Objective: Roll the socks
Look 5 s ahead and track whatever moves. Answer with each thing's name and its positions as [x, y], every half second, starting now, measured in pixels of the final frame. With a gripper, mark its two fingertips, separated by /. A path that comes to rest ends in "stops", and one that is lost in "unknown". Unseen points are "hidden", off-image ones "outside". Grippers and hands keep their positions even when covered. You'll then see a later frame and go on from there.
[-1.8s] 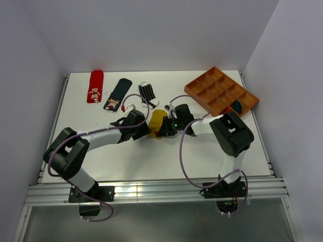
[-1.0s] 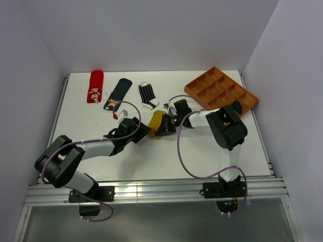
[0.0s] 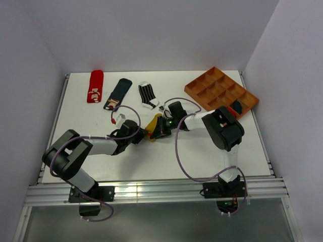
robot's left gripper: [144, 135]/[147, 132] [146, 132]/[148, 130] [146, 131]/[148, 130] [146, 132]/[149, 131] [146, 131]/[148, 130] [140, 133]/[148, 128] [137, 134]/[145, 128] [142, 136]/[148, 130] [144, 135]/[148, 131] [147, 133]/[150, 131] [148, 132]/[151, 131]
robot's right gripper: [151, 138]/[151, 138] [151, 138]/[155, 137] [149, 137]/[154, 134] [147, 138]/[153, 134] [149, 135]/[149, 134] [151, 134]/[151, 134] [152, 134]/[152, 134] [152, 136]/[152, 136] [151, 136]/[151, 136] [153, 135]/[156, 135] [151, 137]/[158, 133]

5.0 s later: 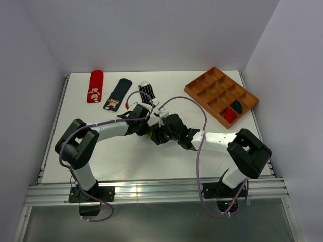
robot's left gripper: [148, 132]/[151, 131] [148, 133]/[150, 131] [148, 133]/[151, 131] [139, 137]/[148, 130] [139, 138]/[147, 130] [143, 136]/[151, 128] [146, 133]/[151, 128] [150, 131]/[150, 130] stops
robot's right gripper: [151, 137]/[158, 133] [148, 137]/[155, 133] [152, 136]/[153, 136] [154, 136]/[154, 136] [155, 135]/[155, 135] [156, 137]/[156, 137] [156, 137]/[157, 137] [157, 136]/[158, 137] [158, 132]/[163, 130] [154, 140]/[160, 135] [156, 137]/[157, 137]

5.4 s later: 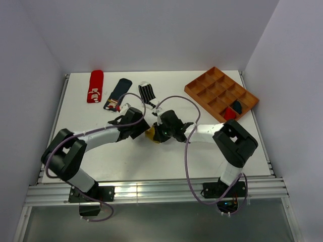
yellow sock: [154, 134] [154, 135] [154, 136] [155, 136] [157, 136] [157, 136] [157, 137] [158, 135] stops
robot's left gripper: [140, 133]/[149, 126] [137, 135]/[146, 127] [142, 137]/[149, 130] [148, 133]/[148, 133] [149, 133]/[149, 133] [149, 133]/[149, 133] [149, 133]/[149, 133] [142, 136]/[150, 130] [144, 134]/[152, 128] [149, 134]/[157, 128] [151, 135]/[156, 131]
robot's right gripper: [155, 138]/[155, 138] [154, 139]/[154, 139] [154, 140]/[155, 140] [154, 140]/[155, 140] [159, 133]/[163, 133] [153, 141]/[159, 136] [154, 140]/[157, 139] [157, 138]/[157, 138] [162, 138]/[162, 138] stops

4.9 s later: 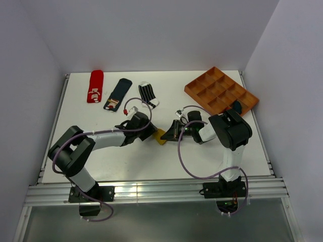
yellow sock: [160, 137] [161, 136] [161, 137] [160, 138] [159, 138] [156, 138] stops
robot's left gripper: [151, 134]/[157, 129] [155, 132]/[156, 131] [155, 132]/[156, 131] [155, 132]/[156, 132] [152, 132]/[156, 131] [144, 135]/[153, 129] [145, 136]/[153, 131] [141, 139]/[150, 132] [145, 136]/[152, 131] [150, 133]/[153, 131] [150, 133]/[154, 132]
robot's right gripper: [161, 138]/[161, 138] [163, 136]/[165, 137] [161, 138]/[167, 135] [157, 140]/[163, 136] [159, 137]/[159, 137] [158, 137]/[158, 137] [155, 139]/[155, 139] [155, 139]/[155, 139] [155, 139]/[155, 139] [156, 136]/[160, 136] [153, 139]/[161, 135]

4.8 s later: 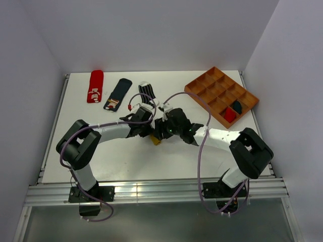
yellow sock: [155, 139] [155, 140] hidden hidden hidden hidden hidden hidden hidden [217, 105] [217, 106]
robot's left gripper: [150, 133]/[154, 131] [151, 134]/[154, 132] [151, 134]/[155, 132] [151, 134]/[154, 132] [147, 134]/[154, 130] [119, 111]/[129, 103] [86, 99]/[100, 89] [81, 111]/[99, 102] stops
robot's right gripper: [153, 134]/[160, 131] [152, 141]/[160, 135] [151, 142]/[158, 136] [152, 140]/[159, 136] [154, 139]/[157, 137] [165, 140]/[167, 138] [199, 104]/[203, 104] [221, 96]/[224, 97] [218, 102]/[221, 103] [215, 106]/[218, 107] [216, 108]/[219, 109]

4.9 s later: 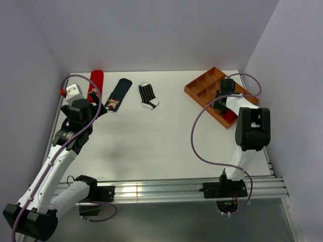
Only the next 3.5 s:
robot's left gripper: [82, 111]/[100, 103] [82, 112]/[100, 104] [82, 112]/[100, 104] [82, 112]/[100, 103] [82, 112]/[100, 103] [81, 112]/[99, 103] [68, 105]/[87, 94] [57, 112]/[75, 100]
robot's right gripper: [216, 108]/[219, 109] [215, 109]/[218, 109] [213, 107]/[220, 108] [216, 102]/[222, 104] [217, 109]/[217, 109] [216, 104]/[221, 106] [243, 83]/[255, 90] [252, 115]/[268, 124]

